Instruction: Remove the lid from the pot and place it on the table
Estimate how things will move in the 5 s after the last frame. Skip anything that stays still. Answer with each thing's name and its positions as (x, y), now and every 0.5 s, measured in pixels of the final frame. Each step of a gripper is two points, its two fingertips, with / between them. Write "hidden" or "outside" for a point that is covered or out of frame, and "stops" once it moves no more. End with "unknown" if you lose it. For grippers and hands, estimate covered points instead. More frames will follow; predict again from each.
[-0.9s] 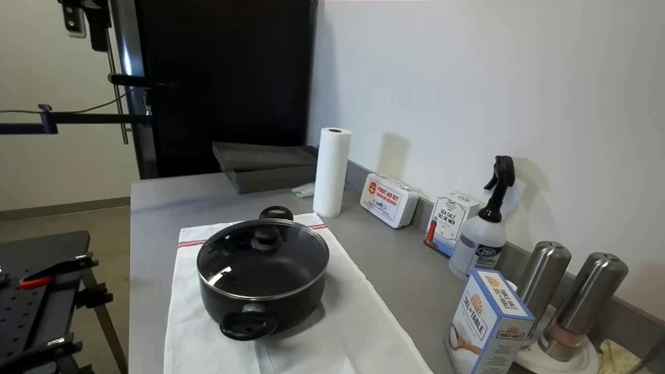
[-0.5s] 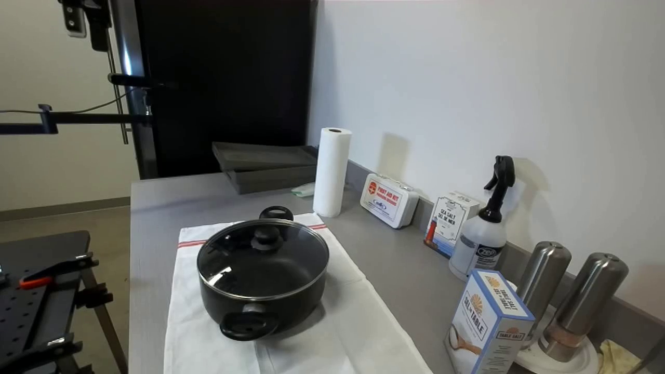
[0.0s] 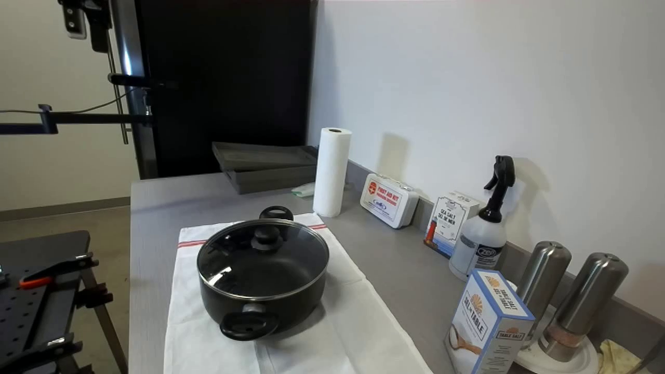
gripper: (79, 37)/(103, 51) (98, 58)/(121, 66) (136, 106)/(154, 101) (170, 151)/(185, 137) (202, 189)/(213, 169) (221, 215)/(229, 194) (240, 233)/(245, 209) (253, 241)/(258, 217) (262, 246)/(266, 222) (267, 250)/(270, 228) (270, 245)/(271, 232)

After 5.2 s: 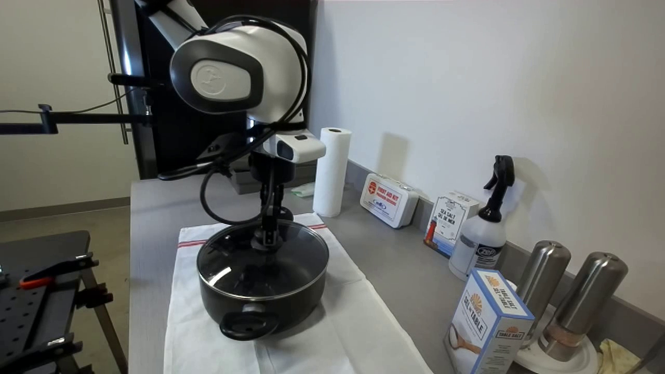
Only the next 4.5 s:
glass pot lid with black knob: (264, 257) (264, 251) (248, 232) (228, 218) (204, 213) (194, 214) (200, 219) (206, 223) (212, 232) (214, 237)
gripper: (270, 245)/(271, 232) (270, 239)/(272, 226) (260, 217)/(261, 205) (235, 205)/(234, 196) (213, 197)/(209, 190) (197, 202)/(192, 196) (202, 205)/(196, 198) (214, 210)/(208, 203) (221, 220)/(214, 213) (224, 226)/(217, 219)

